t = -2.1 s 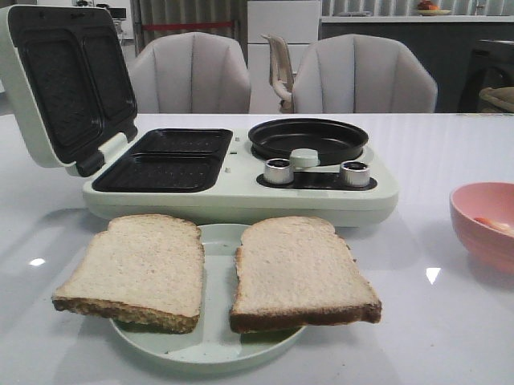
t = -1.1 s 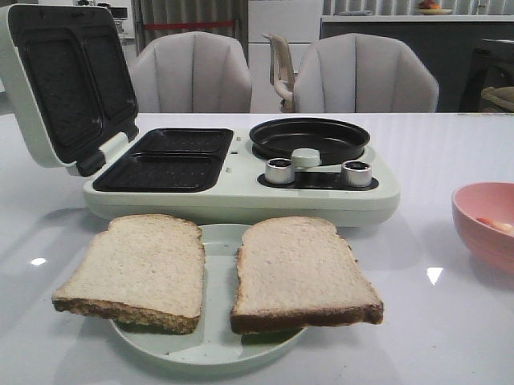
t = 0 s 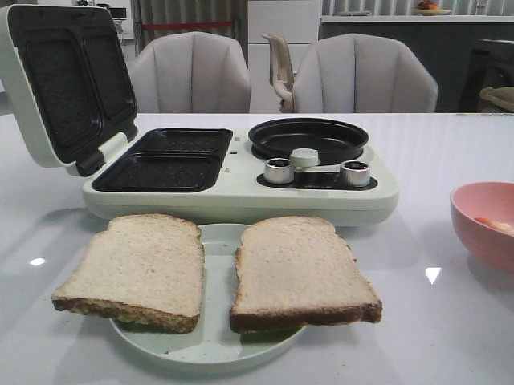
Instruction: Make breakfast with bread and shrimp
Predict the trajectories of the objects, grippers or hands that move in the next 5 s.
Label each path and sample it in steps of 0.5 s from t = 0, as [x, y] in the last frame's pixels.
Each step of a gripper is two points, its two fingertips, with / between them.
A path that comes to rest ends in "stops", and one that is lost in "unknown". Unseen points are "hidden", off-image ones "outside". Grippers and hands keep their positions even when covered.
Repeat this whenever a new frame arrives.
bread slice with seeded crust: [133, 271] [133, 271] [133, 271] [133, 271] [134, 271] [138, 267] [135, 217] [122, 95] [168, 97] [196, 82] [194, 111]
robot's left gripper: outside outside outside [50, 217]/[37, 296] [95, 251]/[82, 318] [92, 275]/[87, 303] [57, 196]/[56, 216] [22, 14]/[25, 35] [117, 24]/[119, 38] [160, 18]/[163, 29] [168, 69]/[170, 78]

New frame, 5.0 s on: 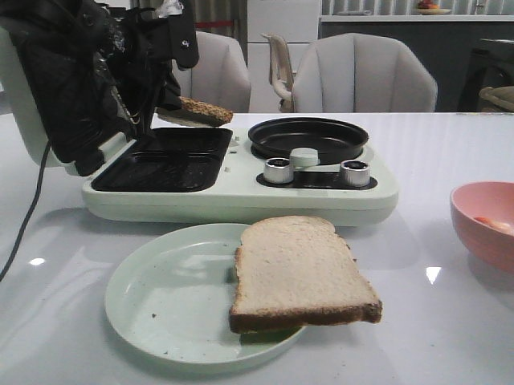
bread slice with seeded crust: [194, 112] [186, 128] [184, 133] stops
bread slice with brown crust: [301, 274] [301, 274] [301, 274] [301, 274] [301, 274] [301, 274] [301, 274] [302, 275] [299, 262] [281, 185] [228, 112]
robot's left gripper: [168, 69]/[170, 78] [157, 92]/[159, 107] [130, 12]/[147, 60] outside/[29, 53] outside stops
robot's right gripper: outside outside outside outside outside outside [330, 250]/[381, 281] [318, 260]/[365, 281] [307, 264]/[340, 281] [304, 210]/[326, 223] [246, 83]/[264, 101]

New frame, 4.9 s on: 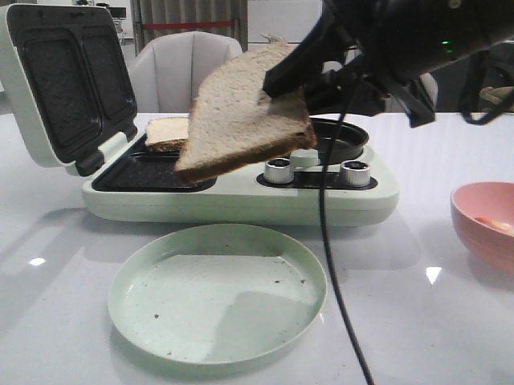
bread slice with brown crust: [243, 113] [166, 120] [149, 158] [149, 158] [149, 158] [149, 158] [149, 158] [149, 158] [149, 158] [151, 161] [153, 166]
mint green sandwich maker lid: [69, 88] [69, 88] [69, 88] [69, 88] [69, 88] [69, 88] [69, 88] [69, 88] [82, 87] [125, 105] [161, 132]
robot's left gripper: outside outside outside outside outside outside outside outside outside [55, 18]/[62, 13] outside
robot's right gripper: [261, 85]/[280, 104] [180, 96]/[195, 110] [163, 98]/[192, 124] [253, 48]/[296, 65] [468, 54]/outside outside outside stops

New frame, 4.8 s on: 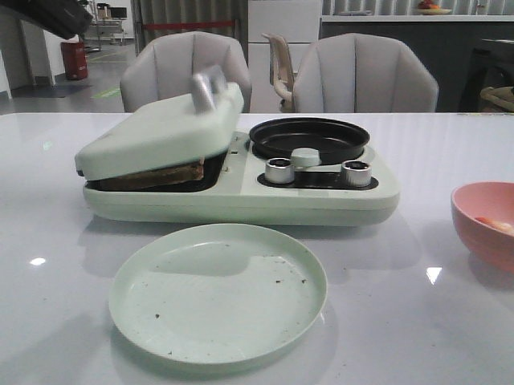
pink bowl: [504, 225] [504, 225] [504, 225] [504, 225] [501, 221] [499, 217] [488, 181] [426, 51] [352, 6] [337, 5] [361, 10]
shrimp: [492, 225] [492, 225] [492, 225] [492, 225] [489, 220] [486, 216] [474, 182] [411, 68] [340, 36] [309, 54] [308, 117]
shrimp: [506, 230] [506, 230] [506, 230] [506, 230] [505, 226] [504, 222] [496, 188] [435, 70] [360, 35] [338, 55] [346, 118]
robot's left gripper: [65, 1]/outside outside outside stops

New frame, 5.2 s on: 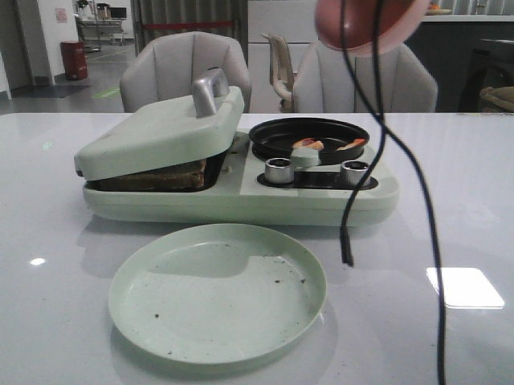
pink bowl: [372, 13] [474, 116] [510, 199] [509, 232] [502, 232] stops

